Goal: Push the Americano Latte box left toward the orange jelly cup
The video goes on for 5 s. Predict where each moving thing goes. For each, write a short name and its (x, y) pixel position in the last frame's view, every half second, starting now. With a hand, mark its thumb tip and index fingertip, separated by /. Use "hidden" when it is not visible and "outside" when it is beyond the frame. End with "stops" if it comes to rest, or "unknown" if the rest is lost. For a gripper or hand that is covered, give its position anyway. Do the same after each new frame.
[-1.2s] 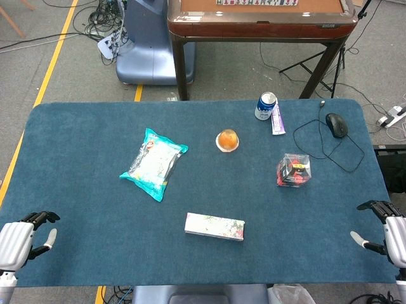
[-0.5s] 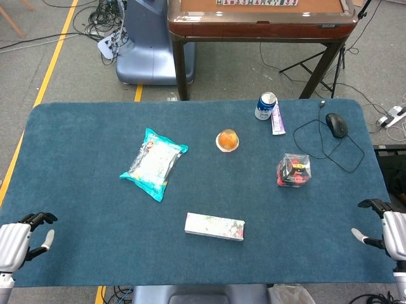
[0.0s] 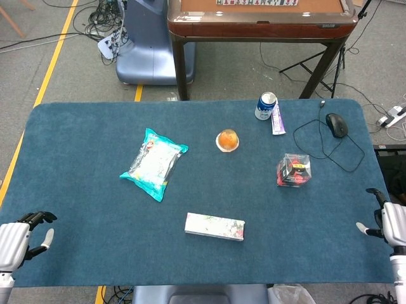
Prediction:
clear Americano Latte box: (294, 170) (294, 170) (294, 170) (294, 170) (294, 170) (292, 170) (287, 169) (279, 168) (267, 168) (255, 168) (241, 170)
left robot hand: (51, 230)/(56, 219) (51, 229)/(56, 218) (49, 229)/(55, 217) (47, 228)/(52, 217) (46, 228)/(50, 217) (45, 228)/(50, 217) (43, 228)/(48, 217) (41, 227)/(46, 216) (39, 227)/(43, 216) (36, 228)/(40, 216) (32, 228)/(36, 217)
right robot hand: (357, 224)/(366, 190) (356, 199)/(356, 179) (341, 189)/(338, 173) (324, 188)/(320, 172) (313, 188)/(310, 175) (307, 188)/(305, 177) (299, 188)/(299, 178) (291, 186)/(291, 176) (280, 184)/(279, 174) (269, 184)/(266, 173) (256, 184)/(252, 172)

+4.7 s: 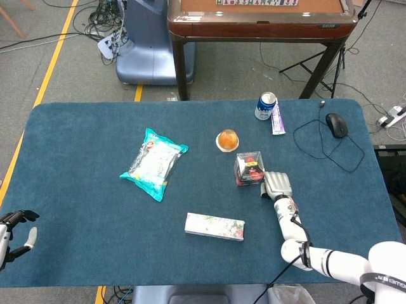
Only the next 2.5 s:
clear Americano Latte box: (249, 168) (235, 171) (230, 173) stops
left robot hand: (34, 228)/(39, 217) (30, 227)/(34, 218) (30, 228)/(34, 218) (34, 228)/(38, 219) (43, 227)/(47, 215) (45, 227)/(50, 215)
right robot hand: (263, 184)/(261, 173) (251, 184)/(247, 171) (252, 183)/(245, 169) (277, 187)/(270, 165) (322, 208)/(324, 170) (355, 225)/(371, 187)

